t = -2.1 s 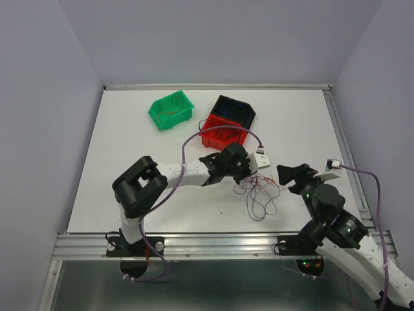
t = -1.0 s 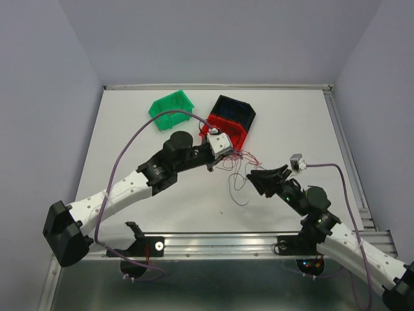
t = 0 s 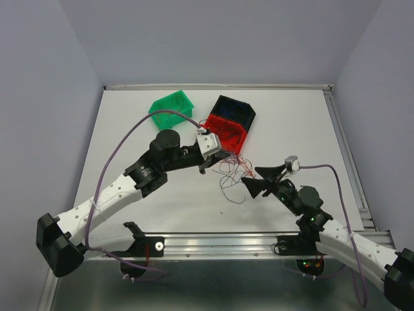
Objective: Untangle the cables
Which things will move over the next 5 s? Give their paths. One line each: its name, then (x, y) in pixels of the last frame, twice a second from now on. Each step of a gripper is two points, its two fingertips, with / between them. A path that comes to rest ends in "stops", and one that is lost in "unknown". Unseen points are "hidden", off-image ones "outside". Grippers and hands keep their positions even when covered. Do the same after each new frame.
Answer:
blue cable: (230, 174) (236, 179) (217, 143) (177, 133) (139, 124) (140, 105) (167, 79) (184, 55) (193, 54) (196, 64) (197, 62)
red cable: (238, 167) (246, 172) (252, 152) (259, 158) (276, 173) (283, 180) stops
thin black cable: (234, 170) (245, 178) (256, 162) (263, 165) (278, 173) (285, 177) stops
robot's left gripper: (229, 154)/(229, 154) (232, 158)/(232, 158) (185, 114)/(185, 114) (118, 113)/(118, 113) (95, 106)/(95, 106) (129, 97)/(129, 97) (145, 60)/(145, 60) (163, 16)/(163, 16) (167, 16)/(167, 16) (173, 35)/(173, 35) (174, 35)/(174, 35)
robot's right gripper: (241, 176)/(253, 168) (255, 167)/(255, 167) (278, 159)/(278, 159) (284, 157)/(284, 157) (283, 160)/(288, 163) (266, 165)/(280, 169) (259, 166)/(275, 171) (259, 161)/(274, 165) (231, 162)/(246, 155) (203, 152)/(215, 139) (202, 141)/(202, 141)

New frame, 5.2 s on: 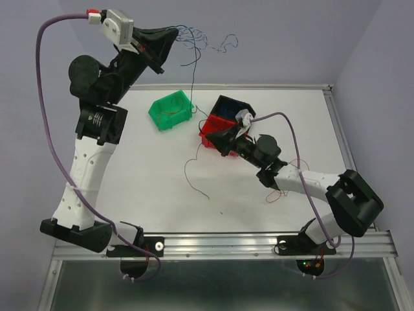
blue cable: (197, 57) (214, 46) (225, 56) (233, 63) (241, 70) (242, 80) (237, 92) (235, 100) (233, 108) (228, 114) (228, 114)
robot's left gripper: (176, 27)/(176, 27) (196, 26)/(196, 26) (212, 37)/(212, 37) (223, 60)/(223, 60) (224, 62)/(224, 62) (224, 66)/(224, 66) (222, 81)/(222, 81) (223, 86)/(223, 86) (227, 99)/(227, 99) (224, 111)/(224, 111) (222, 107)/(227, 110)
robot's right gripper: (206, 133)/(206, 133) (231, 73)/(231, 73) (240, 61)/(240, 61) (246, 60)/(246, 60) (250, 48)/(250, 48) (249, 59)/(249, 59) (243, 70)/(243, 70) (237, 91)/(237, 91) (235, 99)/(235, 99) (229, 113)/(229, 113) (233, 116)/(233, 116)

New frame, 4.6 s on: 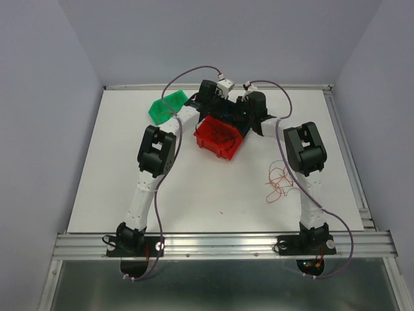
robot's left gripper: (225, 111)/(225, 111) (222, 102)/(228, 106) (216, 103)/(224, 108) (212, 113)/(220, 119) (211, 113)/(219, 119) (211, 113)/(219, 119) (209, 111)/(217, 117) (210, 112)/(218, 118) (210, 112)/(218, 118) (210, 112)/(218, 118) (215, 115)/(226, 126)
robot's right gripper: (230, 112)/(230, 112) (233, 119)/(233, 119) (234, 118)/(238, 118) (242, 108)/(257, 110) (259, 117)/(270, 129) (257, 119)/(261, 130) (261, 124)/(261, 124) (245, 113)/(245, 113) (234, 114)/(234, 114) (231, 116)/(238, 118) (248, 100)/(266, 108)

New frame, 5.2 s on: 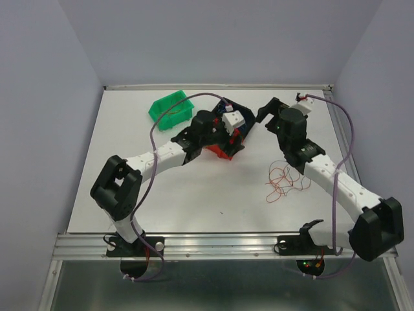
red cable: (285, 180) (285, 180) (285, 181) (276, 183) (249, 172) (221, 178) (211, 173) (199, 169) (199, 165) (201, 171) (202, 191)
thin black cable: (287, 178) (287, 178) (286, 179) (272, 181) (260, 158) (236, 151) (211, 139) (194, 127) (189, 123) (152, 80) (186, 87)
robot's left gripper: (235, 132)/(244, 146) (267, 150)/(271, 165) (274, 166)/(277, 175) (268, 168)/(268, 168) (255, 130)/(255, 130) (229, 123)/(229, 123) (201, 108)/(201, 108) (178, 96)/(178, 96) (170, 92)/(170, 92) (104, 54)/(104, 54) (101, 54)/(101, 54)
robot's right gripper: (261, 109)/(280, 118) (286, 115)/(304, 129) (293, 115)/(311, 130) (292, 117)/(310, 132) (283, 119)/(302, 129) (251, 121)/(270, 120) (224, 143)/(233, 131) (209, 159)/(210, 140) (188, 160)/(187, 155) (192, 157)/(192, 157) (203, 167)/(204, 162)

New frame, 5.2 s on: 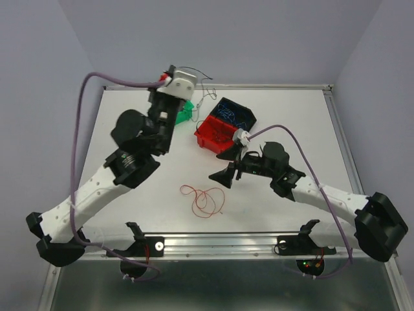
thin black cable: (204, 91) (217, 101) (213, 123) (217, 135) (210, 141) (211, 137) (214, 125) (218, 119) (219, 122) (220, 132) (220, 134)
robot's left gripper: (171, 65)/(171, 65) (208, 76)/(208, 76) (215, 100)/(215, 100) (216, 123)/(216, 123) (213, 117)/(213, 117) (215, 115)/(215, 115) (216, 106)/(216, 106) (219, 93)/(219, 93) (224, 94)/(224, 94) (223, 120)/(223, 120) (211, 112)/(211, 112)
robot's right gripper: (208, 176)/(215, 158) (239, 165)/(253, 148) (242, 160)/(258, 148) (242, 160)/(258, 148) (236, 156)/(253, 148) (223, 157)/(238, 151) (227, 143)/(241, 139) (235, 140)/(249, 137) (238, 142)/(251, 139) (242, 142)/(256, 139) (242, 142)/(256, 139)

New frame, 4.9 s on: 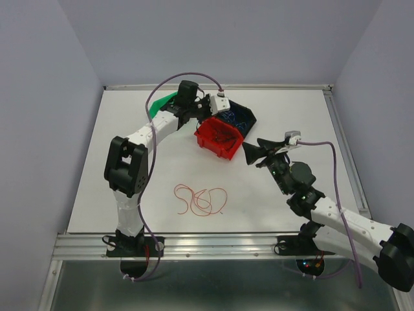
robot's left gripper: (216, 113)/(216, 113) (210, 118)/(210, 118) (216, 126)/(216, 126) (215, 127)/(215, 127) (217, 129)/(217, 129) (215, 131)/(215, 131) (213, 124)/(216, 129) (210, 106)/(213, 115) (195, 159)/(197, 179) (203, 174)/(196, 196) (210, 192)/(197, 211)
robot's right gripper: (244, 141)/(257, 138) (234, 146)/(248, 144) (226, 135)/(236, 131) (225, 134)/(233, 130) (231, 132)/(231, 132) (226, 135)/(226, 135) (223, 135)/(223, 135) (221, 130)/(225, 130) (219, 119)/(235, 116) (235, 130)/(252, 126) (236, 132)/(252, 128)

